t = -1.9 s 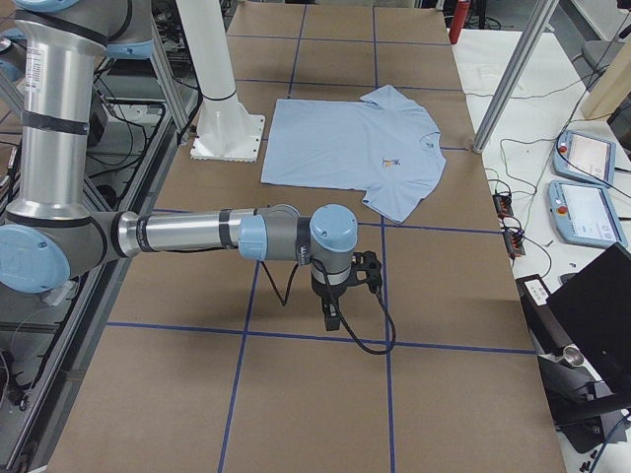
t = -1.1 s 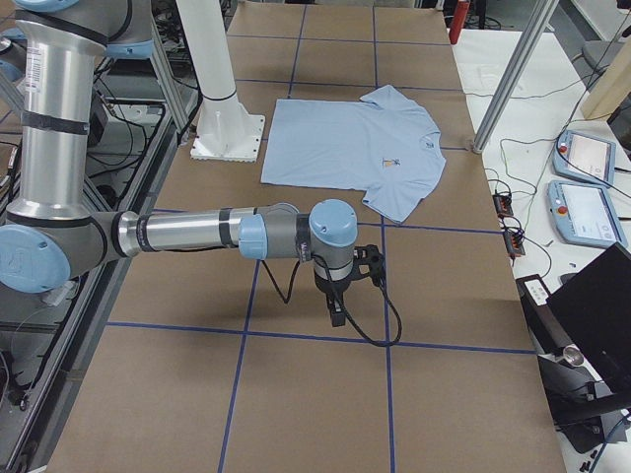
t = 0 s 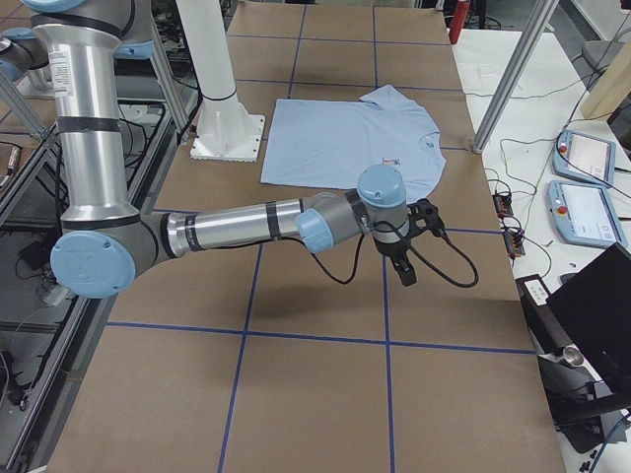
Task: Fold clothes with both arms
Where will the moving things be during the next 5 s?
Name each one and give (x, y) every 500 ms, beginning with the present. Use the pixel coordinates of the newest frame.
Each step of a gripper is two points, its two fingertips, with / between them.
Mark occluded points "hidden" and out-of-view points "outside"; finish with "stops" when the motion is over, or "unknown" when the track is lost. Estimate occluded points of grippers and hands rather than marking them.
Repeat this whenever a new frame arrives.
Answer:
robot's right gripper: (391, 252)/(406, 281) (408, 208)/(415, 234) (413, 202)/(417, 221) (403, 209)/(407, 224) (401, 213)/(403, 226) (403, 218)/(403, 218) (410, 193)/(410, 193) (402, 162)/(402, 162) (400, 156)/(400, 156) (404, 152)/(404, 152) (410, 140)/(407, 145)

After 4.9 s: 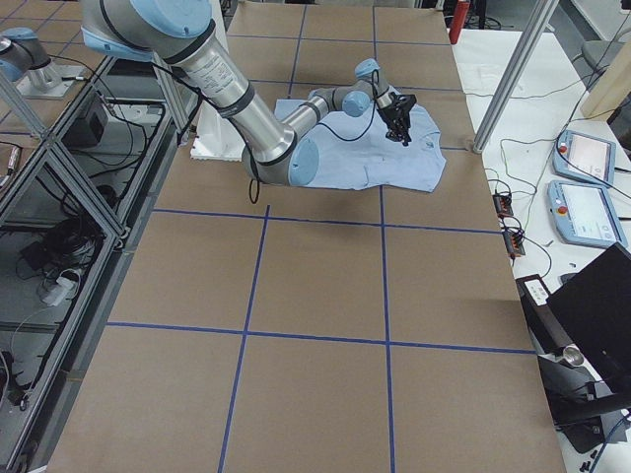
robot's left gripper: outside outside (395, 7)/(389, 15) (391, 47)/(391, 53) (388, 74)/(389, 78) (390, 79)/(391, 84) (389, 82)/(390, 87) (386, 86)/(386, 91) (386, 89)/(386, 90) (390, 90)/(390, 90) (390, 97)/(390, 97)
robot's right gripper: (408, 144)/(407, 146) (417, 130)/(411, 144) (429, 140)/(429, 159) (440, 163)/(450, 186) (440, 170)/(450, 194) (438, 172)/(448, 195) stops

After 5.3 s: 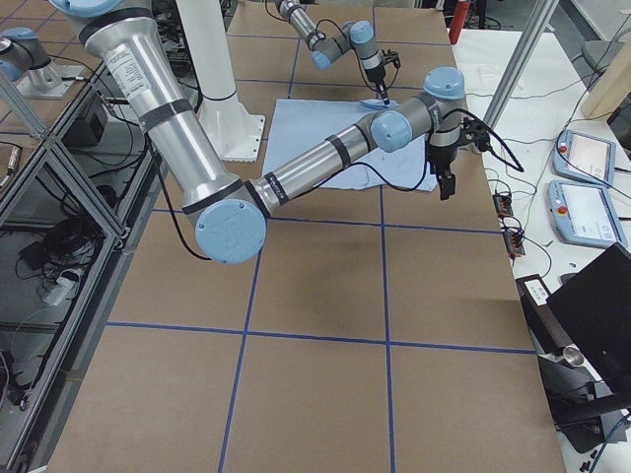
robot's left gripper: (387, 104)/(387, 104) (387, 103)/(388, 107) (373, 85)/(372, 94) (342, 79)/(340, 86) (303, 82)/(302, 89) (281, 93)/(281, 99) (279, 101)/(279, 107) (279, 103)/(279, 107) (280, 104)/(280, 104) (281, 101)/(281, 102) (285, 98)/(285, 98)
robot's right gripper: (434, 175)/(444, 198) (428, 176)/(438, 199) (399, 167)/(403, 191) (337, 155)/(332, 177) (294, 154)/(287, 175) (286, 155)/(279, 176) (286, 155)/(279, 176) (285, 155)/(278, 176) (283, 161)/(275, 180) (274, 170)/(266, 184) (268, 171)/(262, 184)

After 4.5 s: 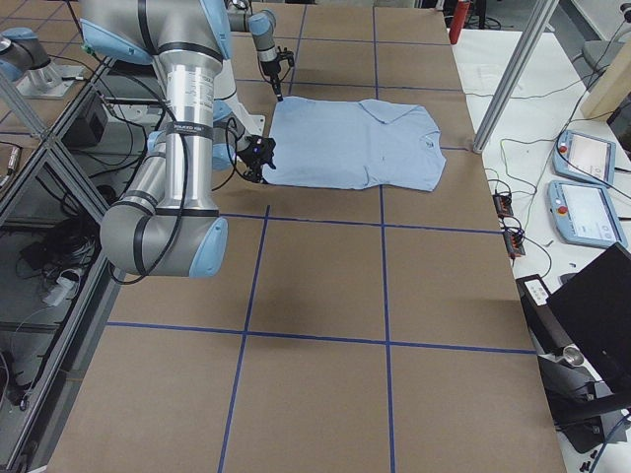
robot's left gripper: (281, 102)/(281, 102) (285, 99)/(285, 99) (286, 98)/(286, 98) (286, 98)/(286, 98) (286, 98)/(286, 98) (284, 90)/(284, 90) (270, 55)/(270, 55) (302, 43)/(302, 44) (353, 58)/(353, 58) (378, 83)/(378, 83) (390, 98)/(390, 98)
robot's right gripper: (275, 169)/(267, 184) (268, 171)/(262, 184) (270, 172)/(265, 183) (270, 176)/(265, 185) (267, 182)/(267, 182) (264, 168)/(263, 169) (260, 133)/(260, 134) (295, 120)/(294, 120) (350, 127)/(350, 127) (394, 154)/(394, 155) (406, 174)/(406, 174)

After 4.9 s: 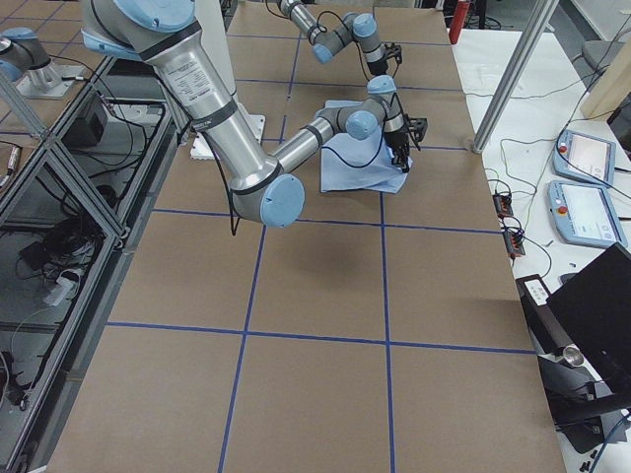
light blue t-shirt: (365, 146) (365, 146) (365, 146) (365, 146) (365, 146) (365, 146) (365, 146) (365, 146) (368, 142) (375, 134) (392, 122)
robot's left gripper: (389, 96)/(389, 96) (394, 100)/(394, 100) (396, 98)/(395, 101) (379, 82)/(376, 91) (344, 82)/(341, 91) (332, 95)/(331, 101) (333, 100)/(332, 106) (333, 103)/(333, 106) (336, 101)/(336, 102) (371, 85)/(371, 85) (418, 79)/(418, 79)
robot's right gripper: (406, 171)/(406, 172) (400, 174)/(399, 174) (398, 172)/(397, 176) (404, 159)/(403, 175) stops

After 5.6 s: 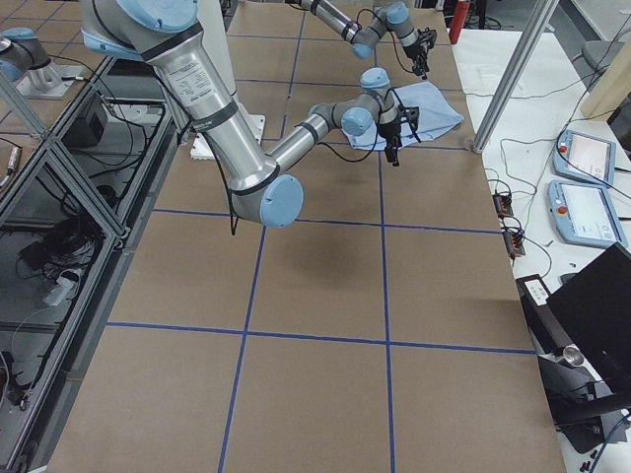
robot's left gripper: (428, 73)/(426, 79) (421, 69)/(417, 80) stops
robot's right gripper: (399, 148)/(397, 166) (397, 135)/(393, 148) (390, 137)/(387, 146) (383, 144)/(381, 150) stops

